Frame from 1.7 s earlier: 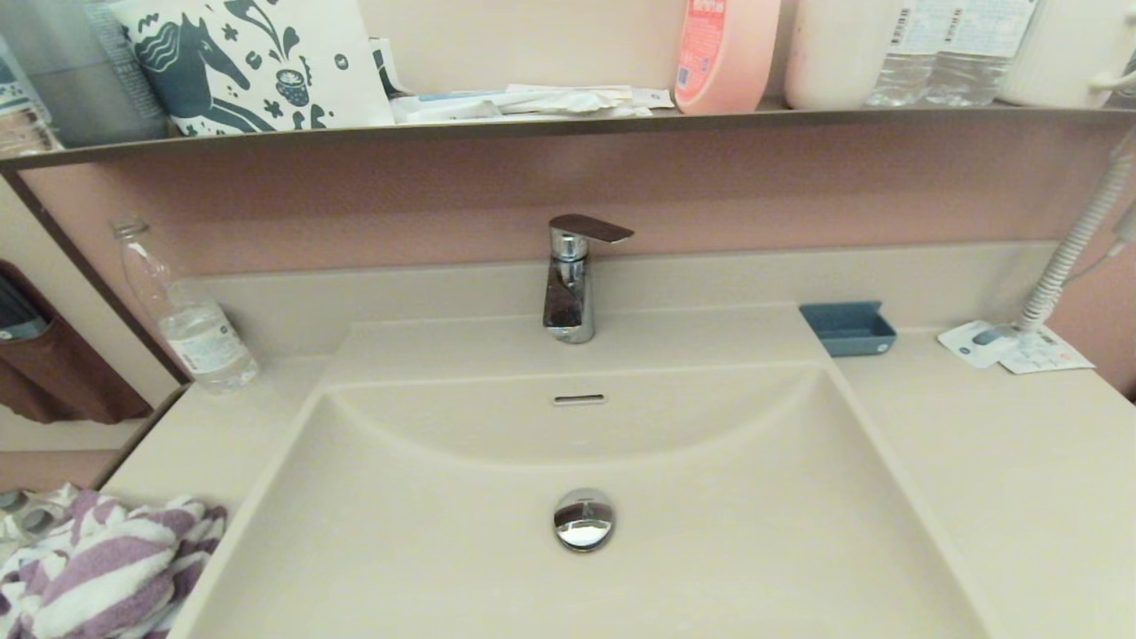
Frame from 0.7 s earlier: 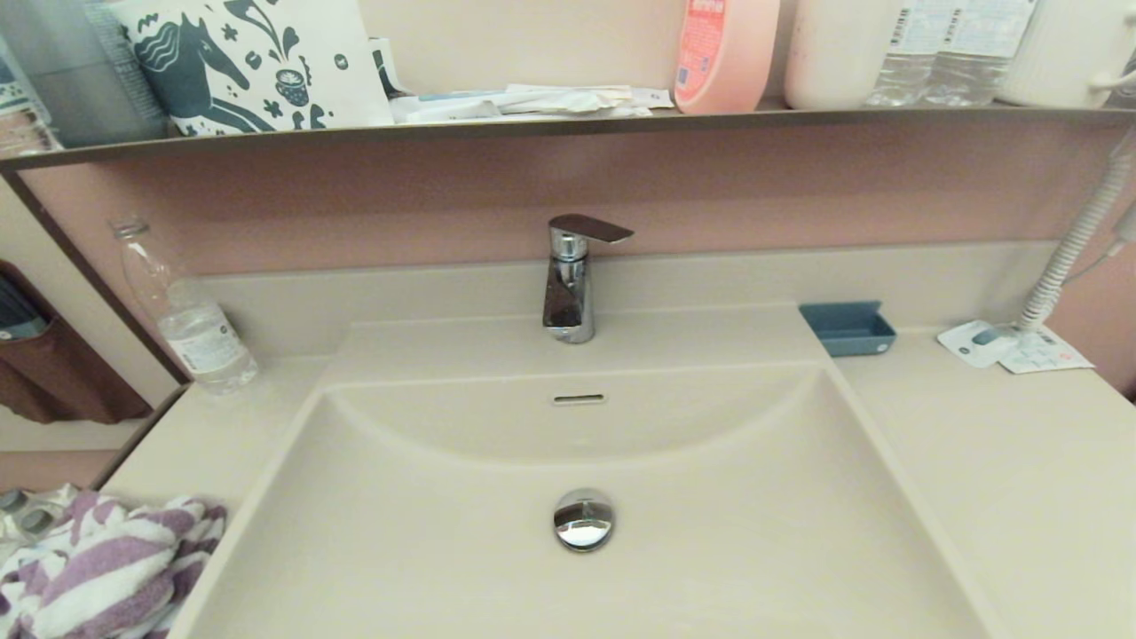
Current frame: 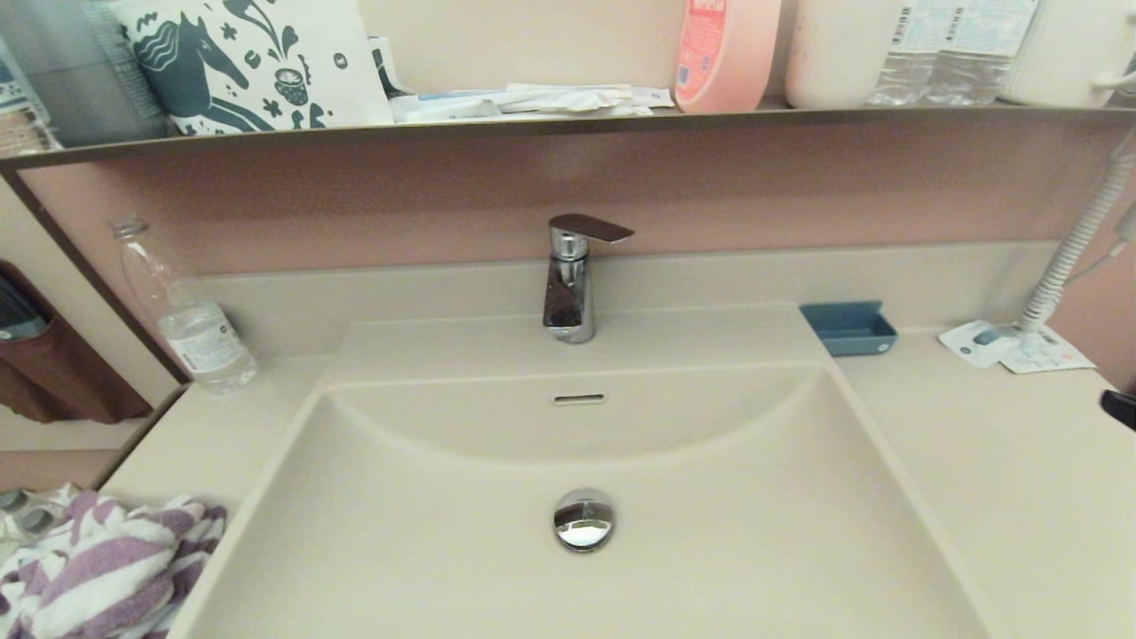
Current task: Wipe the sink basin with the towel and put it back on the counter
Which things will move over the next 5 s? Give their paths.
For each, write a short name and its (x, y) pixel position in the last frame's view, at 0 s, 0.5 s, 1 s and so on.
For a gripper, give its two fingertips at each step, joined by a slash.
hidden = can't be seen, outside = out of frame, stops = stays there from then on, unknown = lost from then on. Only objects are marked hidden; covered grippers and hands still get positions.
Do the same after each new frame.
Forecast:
robot's right gripper: (1098, 391)/(1100, 390) (818, 308)/(820, 308) (702, 286)/(704, 286) (640, 255)/(641, 255) (609, 241)/(610, 240) (593, 203)/(595, 202) (596, 190)/(598, 190) (621, 221)/(623, 221) (617, 153)/(619, 152) (587, 147)/(589, 147) (578, 171)/(580, 171)

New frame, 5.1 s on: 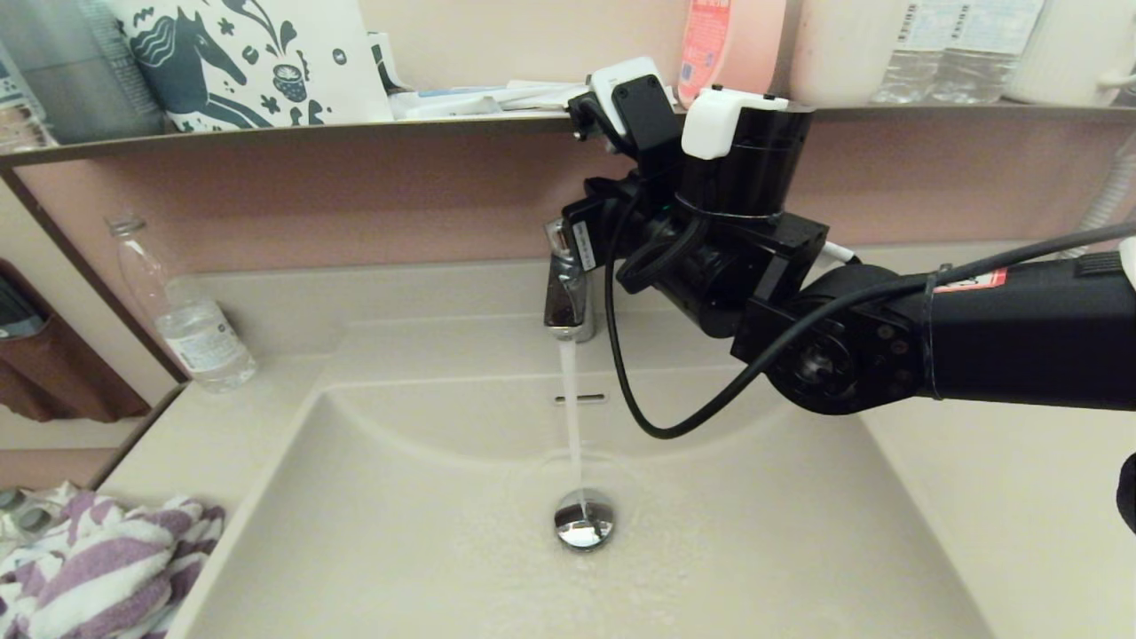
robot's right gripper: (580, 172)/(582, 171) (588, 181)/(590, 180) (606, 214)/(608, 214) (656, 196)/(658, 195) (906, 299)/(908, 299) outside outside outside outside outside outside

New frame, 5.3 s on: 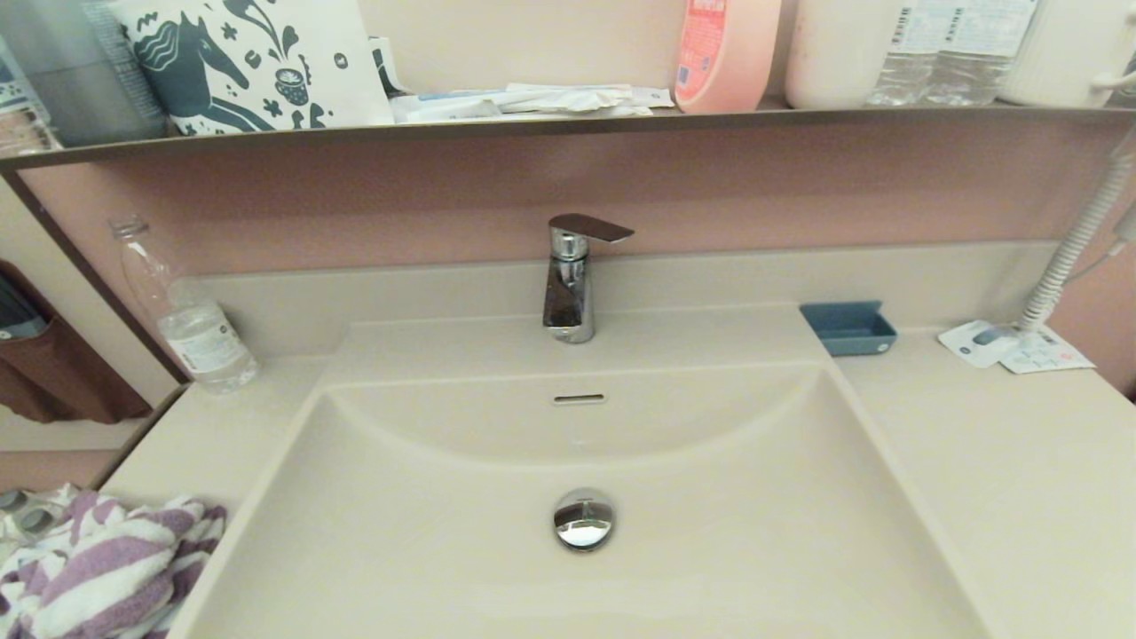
purple and white striped towel: (112, 570) (112, 570) (112, 570) (112, 570) (112, 570) (112, 570) (115, 569) (121, 569) (121, 573) (111, 512) (121, 483)
robot's left gripper: outside outside (3, 528)/(6, 528) outside/(1, 551) outside/(92, 601) (61, 578)/(153, 582) (98, 620)/(182, 622) (150, 610)/(189, 608) (144, 601)/(159, 601) (81, 492)/(101, 491) outside

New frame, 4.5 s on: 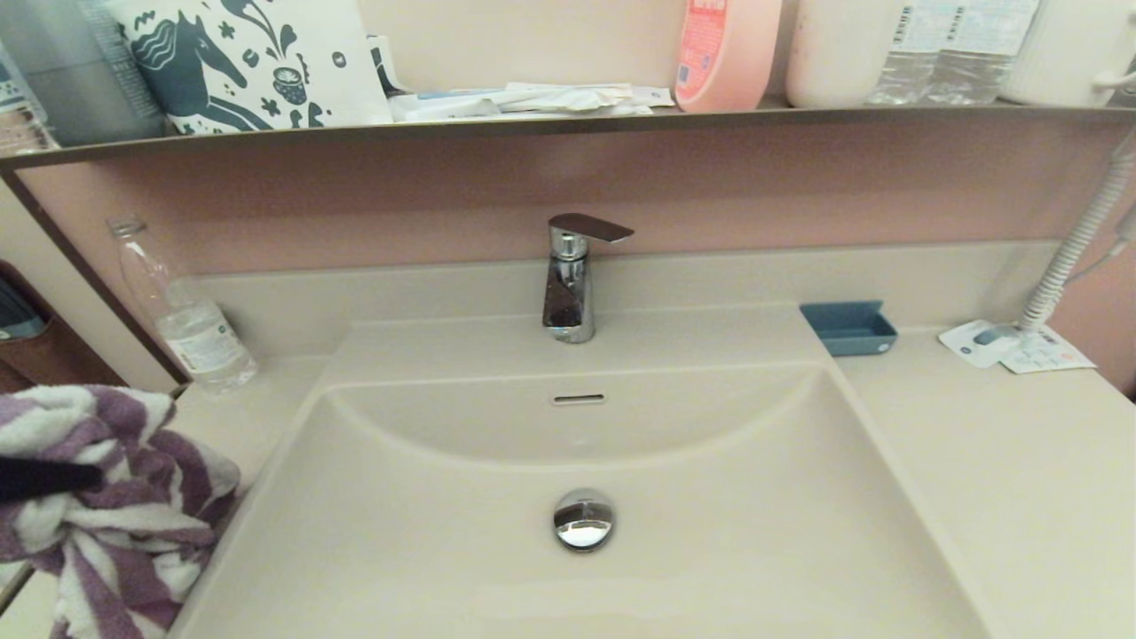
purple and white striped towel: (110, 508) (122, 481) (146, 451) (224, 434) (454, 491) (582, 566) hidden hidden (699, 602) (657, 600) (570, 584)
robot's left gripper: (70, 490)/(89, 489) outside outside (147, 279)/(150, 255) (438, 394)/(457, 382) (634, 488)/(656, 483) (783, 580)/(808, 579) (826, 600)/(849, 601) (742, 637)/outside outside (597, 615)/(614, 617)

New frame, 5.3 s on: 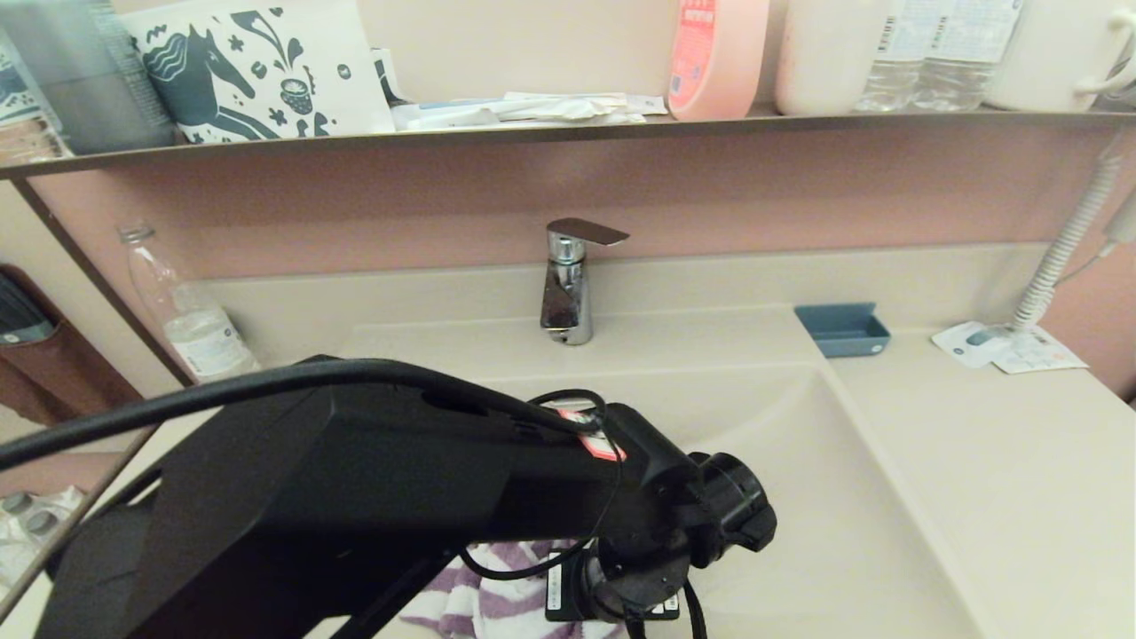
purple and white striped towel: (509, 572) (460, 553) (457, 563) (497, 572) (503, 573) (466, 573) (428, 576) (390, 565) (383, 536) (396, 508) (421, 510)
robot's left gripper: (570, 606)/(586, 607) (517, 577)/(532, 577) (522, 625)/(539, 626) (625, 568)/(641, 567) (638, 581)/(654, 578) (551, 617)/(567, 614) outside (426, 625)/(443, 626) (433, 560)/(448, 562) (470, 526)/(484, 527) (526, 510)/(540, 510)

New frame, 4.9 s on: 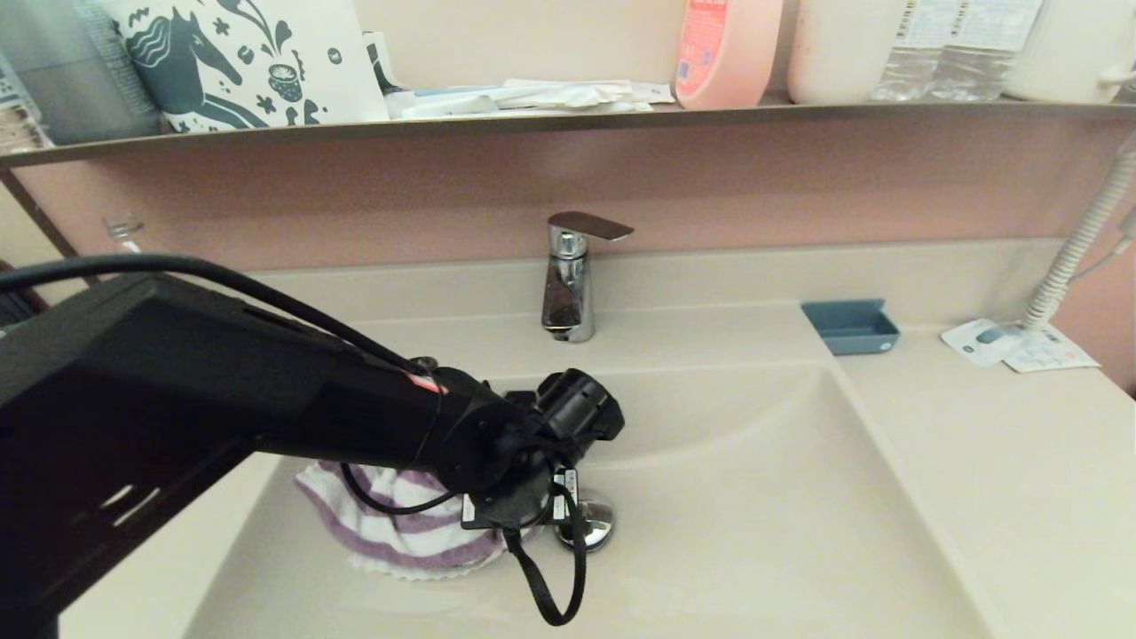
purple and white striped towel: (417, 511) (449, 503) (487, 504) (507, 526) (524, 552) (500, 554) (525, 522) (531, 502) (545, 497) (581, 496) (614, 500)
robot's left gripper: (520, 512)/(534, 512) (571, 484)/(584, 484) (618, 479)/(631, 477) (644, 564)/(655, 562) (584, 625)/(595, 623) (479, 630)/(492, 630) (455, 560)/(466, 561) (483, 517)/(493, 517) (554, 483)/(563, 481) (609, 469)/(618, 467) (658, 474)/(667, 473)

